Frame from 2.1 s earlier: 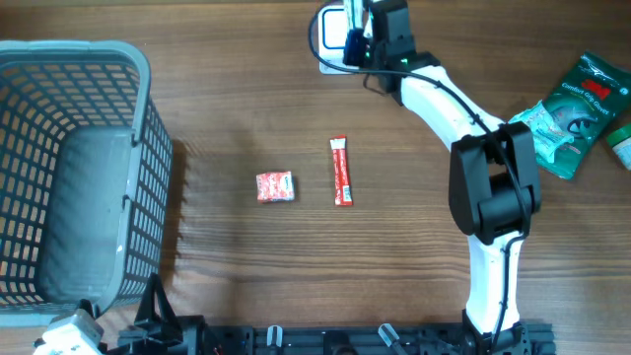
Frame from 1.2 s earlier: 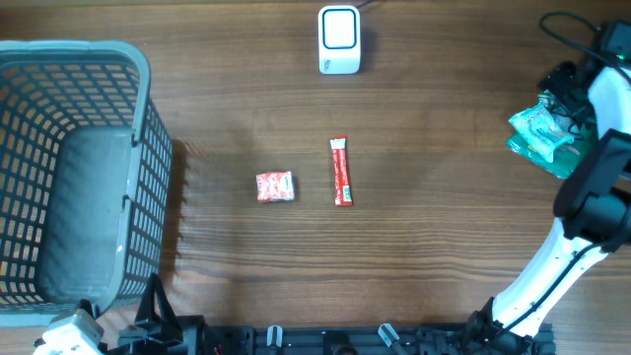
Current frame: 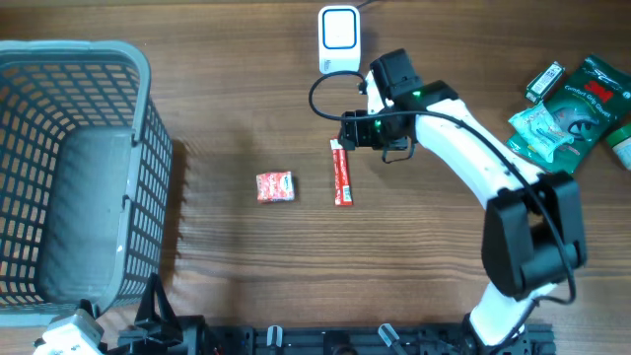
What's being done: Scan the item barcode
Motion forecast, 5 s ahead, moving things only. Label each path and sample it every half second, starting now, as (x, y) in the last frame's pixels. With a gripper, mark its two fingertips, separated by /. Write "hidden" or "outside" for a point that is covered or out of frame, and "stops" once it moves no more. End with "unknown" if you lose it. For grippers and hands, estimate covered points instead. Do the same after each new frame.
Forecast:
red stick sachet: (341, 171) (341, 171) (353, 174) (379, 175) (427, 167) (431, 164) (457, 134) (516, 56) (554, 2) (372, 2) (356, 14)
robot's right gripper: (339, 140)/(371, 140) (329, 163)/(345, 161) (337, 165)/(346, 163) (401, 179)/(402, 179) (436, 166)/(437, 167) (436, 166)/(436, 167) (461, 151)/(462, 152) (529, 35)/(531, 36) outside outside (354, 24)/(354, 23)

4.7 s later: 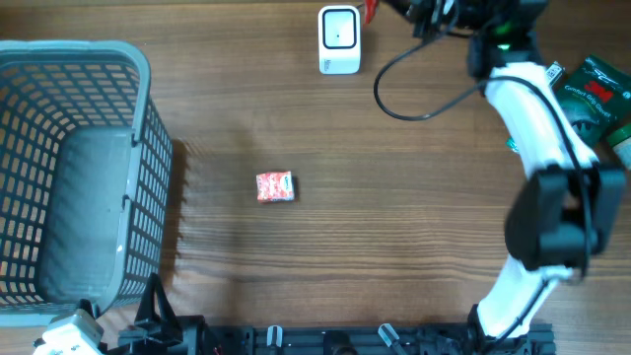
red stick sachet: (372, 2) (345, 22) (361, 38) (359, 93) (399, 150) (456, 192) (458, 230) (458, 230) (458, 230) (458, 230) (455, 225)
robot's right gripper: outside (344, 26)/(344, 26) (360, 34)/(360, 34) (356, 85)/(356, 85) (419, 134)/(419, 135) (443, 163)/(444, 164) (461, 191)/(498, 217) (429, 205)/(448, 222) (434, 217)/(452, 232) (445, 216)/(461, 233) (445, 217)/(449, 225)

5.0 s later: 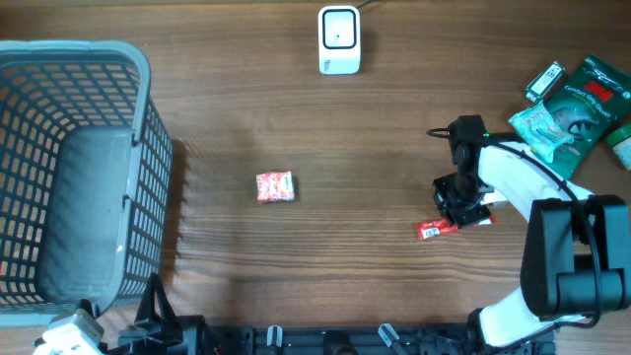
red stick sachet: (455, 225) (445, 199) (430, 108) (422, 35) (357, 14) (342, 7) (427, 13) (557, 57) (584, 93) (584, 106) (584, 106)
robot's right gripper: (445, 217)/(449, 225) (430, 189)/(431, 191) (428, 106)/(429, 107) (425, 33)/(425, 33) (355, 22)/(355, 22) (342, 11)/(343, 11) (432, 9)/(432, 9) (547, 70)/(547, 70) (564, 66)/(600, 97) (353, 66)/(373, 88) (270, 161)/(307, 153)

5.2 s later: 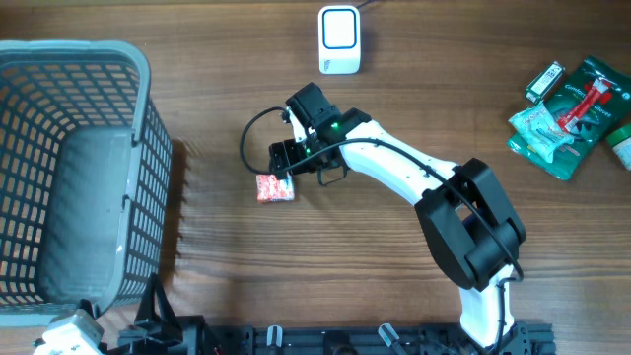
small pink and white packet: (275, 187) (282, 187) (324, 187) (382, 171) (357, 104) (331, 37) (376, 43) (469, 99) (561, 155) (598, 177) (598, 177)
robot's right gripper: (271, 169)/(308, 161) (273, 180)/(290, 178) (356, 187)/(357, 189) (406, 187)/(407, 188) outside outside (382, 20)/(385, 19) (623, 153)/(624, 155) (586, 115)/(618, 154) (497, 39)/(527, 64) (471, 89)/(514, 95)

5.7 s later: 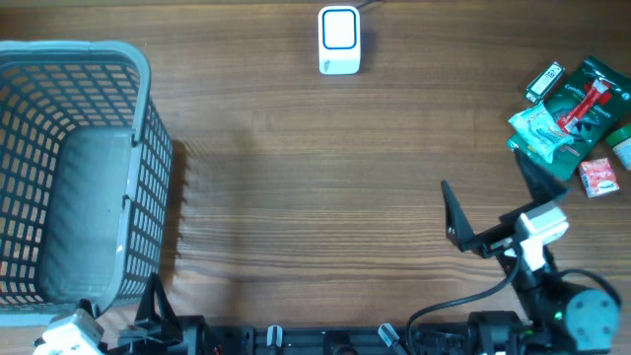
robot's left gripper: (90, 298)/(153, 277) (90, 299)/(153, 277) (91, 299)/(153, 277) (91, 299)/(153, 277) (91, 299)/(153, 277) (91, 299)/(153, 277) (91, 299)/(153, 277) (73, 282)/(138, 263) (121, 176)/(188, 176) (172, 148)/(229, 164) (183, 153)/(236, 169)
robot's right gripper: (448, 183)/(515, 152) (446, 184)/(505, 167) (439, 190)/(493, 176) (428, 194)/(482, 175) stops

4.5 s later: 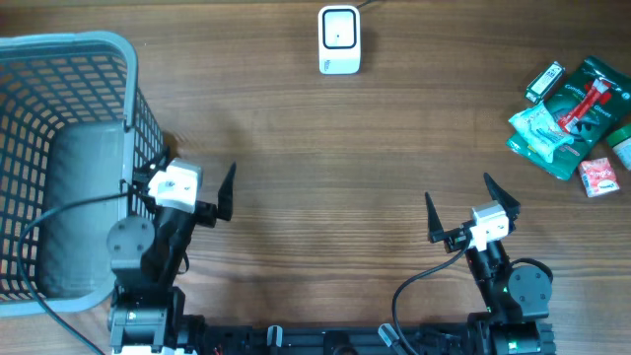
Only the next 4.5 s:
grey plastic basket: (64, 174) (63, 174) (51, 179) stops
robot's left gripper: (172, 148)/(229, 164) (183, 153)/(236, 169) (127, 193)/(181, 174) (149, 153)/(210, 160) (157, 176)/(221, 192) (171, 192)/(229, 208) (180, 200)/(232, 210) stops

